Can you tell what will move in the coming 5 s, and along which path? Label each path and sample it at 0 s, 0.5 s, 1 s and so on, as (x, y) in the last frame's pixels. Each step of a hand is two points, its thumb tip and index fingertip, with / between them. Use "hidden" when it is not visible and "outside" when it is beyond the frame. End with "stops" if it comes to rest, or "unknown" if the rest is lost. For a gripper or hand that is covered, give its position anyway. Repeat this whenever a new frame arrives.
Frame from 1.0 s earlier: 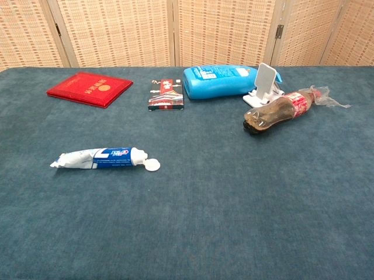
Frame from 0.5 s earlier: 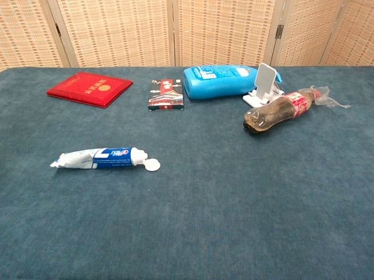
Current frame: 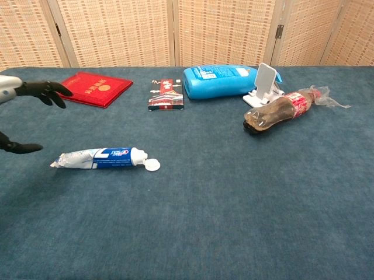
blue and white toothpaste tube: (104, 159) (104, 159) (104, 159) (104, 159) (105, 155) (114, 139) (129, 102) (140, 79) (143, 75) (142, 80) (137, 84)
left robot hand: (42, 147)/(72, 94) (84, 165)/(109, 131) (87, 170)/(104, 146) (95, 170)/(108, 148) (98, 162)/(108, 146) (107, 147)/(115, 130) (118, 113)/(128, 90) (129, 92)/(140, 63) (133, 88)/(143, 59) (132, 93)/(144, 63) (128, 97)/(140, 68)
right robot hand: outside outside outside outside outside outside outside (286, 77)/(281, 0) (241, 80)/(226, 0) (215, 79)/(197, 0) (205, 77)/(189, 0)

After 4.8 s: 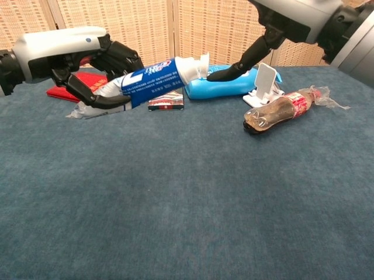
blue and white toothpaste tube: (140, 87) (133, 81) (130, 74) (132, 65) (136, 52) (138, 51) (135, 57) (129, 63) (122, 96) (119, 134) (119, 155)
left robot hand: (130, 99)/(143, 70) (124, 93)/(135, 64) (121, 89)/(130, 58) (124, 81)/(132, 49) (128, 69)/(133, 35) (135, 68)/(138, 28) (133, 72)/(137, 33) (126, 77)/(131, 41) (117, 107)/(127, 79) (110, 137)/(129, 114) (92, 133)/(116, 96)
right robot hand: (207, 78)/(190, 0) (201, 76)/(188, 0) (195, 45)/(187, 0) (186, 1)/(178, 0) (170, 1)/(158, 0) (159, 0)/(148, 0) (147, 0)/(152, 5) (164, 0)/(167, 3) outside outside outside

